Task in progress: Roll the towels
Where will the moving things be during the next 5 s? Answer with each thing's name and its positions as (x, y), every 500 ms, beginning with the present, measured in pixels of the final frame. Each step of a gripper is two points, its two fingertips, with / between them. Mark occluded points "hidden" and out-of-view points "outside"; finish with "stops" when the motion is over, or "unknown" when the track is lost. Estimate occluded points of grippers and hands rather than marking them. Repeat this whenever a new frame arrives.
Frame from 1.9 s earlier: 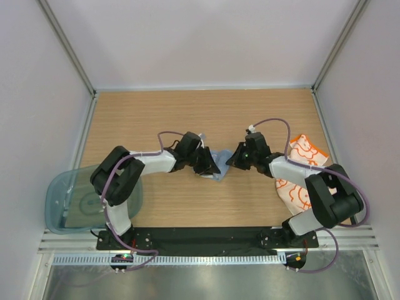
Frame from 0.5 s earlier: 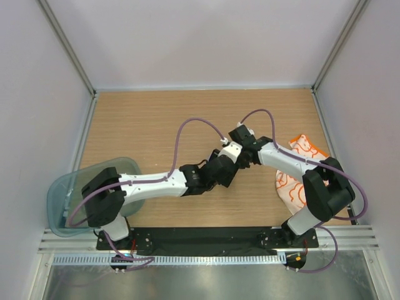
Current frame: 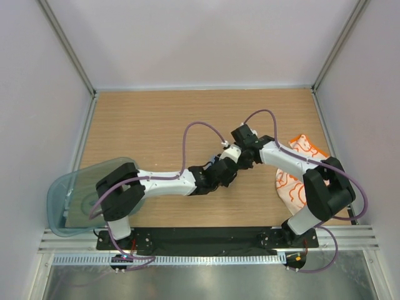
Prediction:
robot's left gripper: (223, 172)/(230, 175) (223, 179)/(224, 179) (215, 175)/(215, 175) (215, 174)/(215, 174) (208, 173)/(215, 174) (211, 170)/(222, 176) (221, 177)/(232, 185) (224, 182)/(224, 182) (219, 182)/(220, 182) (211, 175)/(212, 175) (210, 171)/(211, 171)
robot's right gripper: (234, 168)/(234, 168) (229, 168)/(235, 169) (222, 158)/(235, 161) (219, 167)/(231, 170) (221, 167)/(223, 168) (225, 168)/(228, 169) (224, 170)/(227, 171) (221, 171)/(226, 172) (225, 159)/(242, 164) (225, 165)/(239, 173) (216, 160)/(226, 168)

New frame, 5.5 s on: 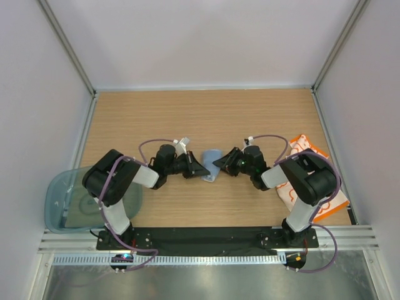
blue rolled towel: (211, 165) (211, 166) (210, 163) (208, 162) (200, 159) (175, 141) (144, 142) (125, 153) (125, 155) (125, 157) (130, 162)
translucent teal plastic bin: (94, 197) (93, 197) (93, 197) (93, 197) (93, 197) (93, 197) (93, 197) (97, 195) (110, 188) (122, 182) (132, 178)
robot's left gripper: (209, 172)/(210, 172) (201, 173)/(209, 171) (200, 171)/(208, 168) (205, 168)/(211, 164) (209, 164)/(209, 163) (184, 140)/(185, 139) (137, 144)/(139, 143) (125, 156)/(128, 154) (120, 157)/(123, 155) (123, 157)/(126, 156) (129, 163)/(132, 162)
robot's right gripper: (213, 163)/(216, 166) (213, 164)/(213, 165) (211, 161)/(211, 161) (208, 165)/(209, 166) (207, 157)/(209, 163) (207, 152)/(210, 159) (177, 160)/(190, 160) (139, 190)/(153, 185) (137, 188)/(139, 187) (163, 169)/(165, 169) (171, 166)/(173, 165)

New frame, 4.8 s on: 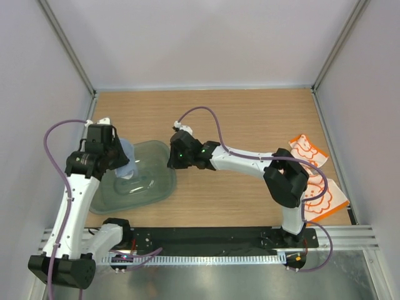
blue rolled towel: (124, 159) (143, 170) (161, 172) (171, 173) (171, 171) (170, 171) (171, 170) (172, 169) (172, 169) (172, 169) (171, 172)
translucent teal plastic bin: (131, 178) (134, 179) (136, 179) (139, 178) stops
robot's left gripper: (124, 160)/(127, 159) (142, 175)/(145, 174) (162, 175)/(164, 174) (173, 177)/(176, 176) (166, 175)/(180, 170) (161, 176)/(178, 170) (170, 172)/(171, 172) (177, 171)/(177, 170) (171, 173)/(177, 169) (170, 174)/(180, 164) (158, 180)/(172, 168)
robot's right gripper: (170, 165)/(171, 165) (175, 167)/(177, 167) (177, 169)/(179, 169) (179, 169)/(181, 169) (181, 168)/(182, 168) stops

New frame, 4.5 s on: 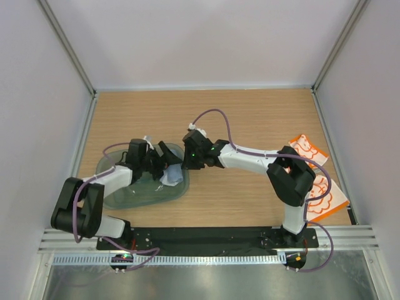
blue rolled towel: (173, 169) (170, 172) (171, 172) (175, 167) (178, 167) (180, 168) (182, 168) (180, 157) (179, 151) (180, 152) (178, 161)
translucent teal plastic bin: (143, 176) (141, 177) (142, 177) (146, 173) (149, 172) (152, 171) stops
robot's left gripper: (169, 173)/(181, 162) (158, 181)/(172, 168) (158, 180)/(173, 168) (165, 172)/(176, 163) (173, 167)/(174, 167) (180, 172)/(181, 172) (183, 165)/(183, 164) (180, 153)/(180, 152) (182, 148)/(181, 148) (186, 152)/(181, 138) (162, 141)/(172, 129)
robot's right gripper: (184, 167)/(186, 167) (183, 168)/(185, 168) (183, 168)/(185, 168) (189, 164)/(194, 163) (188, 160)/(192, 160) (178, 158)/(188, 158) (180, 156)/(193, 156) (188, 156)/(199, 157) (177, 152)/(184, 152) (177, 159)/(180, 159) (183, 157)/(187, 157)

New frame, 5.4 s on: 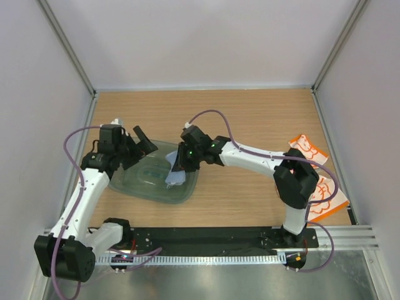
blue rolled towel: (176, 169) (182, 176) (185, 177) (189, 178) (192, 177) (194, 177) (193, 177) (193, 177) (193, 176) (177, 174) (154, 172)
translucent teal plastic bin: (154, 171) (155, 171) (157, 171) (160, 172) (162, 172) (162, 172) (162, 172) (162, 172) (162, 172) (146, 173) (123, 174)
robot's left gripper: (139, 159)/(156, 147) (130, 162)/(148, 150) (129, 163)/(147, 151) (129, 163)/(147, 151) stops
robot's right gripper: (174, 171)/(178, 171) (178, 178)/(187, 180) (179, 177)/(195, 179) (177, 170)/(193, 170) (176, 172)/(181, 172) (188, 175)/(193, 175) (179, 168)/(188, 168) (192, 159)/(202, 159) (211, 175)/(218, 175) (193, 172)/(199, 172) (166, 167)/(171, 167)

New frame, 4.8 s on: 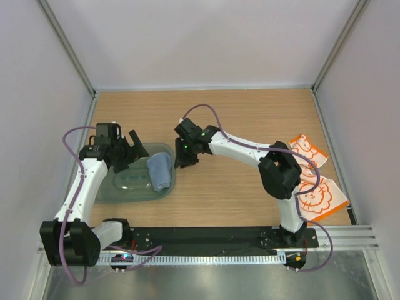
blue rolled towel: (159, 171) (143, 175) stops
translucent teal plastic bin: (129, 173) (111, 177) stops
orange and white patterned towel: (309, 181) (309, 181) (309, 181) (309, 181) (305, 180) (278, 172) (262, 171) (246, 169) (235, 169) stops
robot's left gripper: (130, 166)/(148, 154) (127, 165)/(145, 153) (126, 165)/(145, 153) (127, 165)/(145, 153) (130, 164)/(148, 152) (130, 164)/(148, 152) (136, 151)/(154, 140) (173, 146)/(193, 140) (182, 149)/(200, 146) (194, 145)/(195, 145) (195, 145)/(195, 145)
robot's right gripper: (175, 167)/(180, 167) (154, 176)/(159, 176) (157, 170)/(170, 170) (263, 120)/(278, 128) (293, 154)/(305, 161) (229, 154)/(235, 154) (223, 131)/(242, 132) (268, 145)/(286, 155) (270, 152)/(287, 161) (271, 155)/(285, 162) (272, 147)/(279, 151)

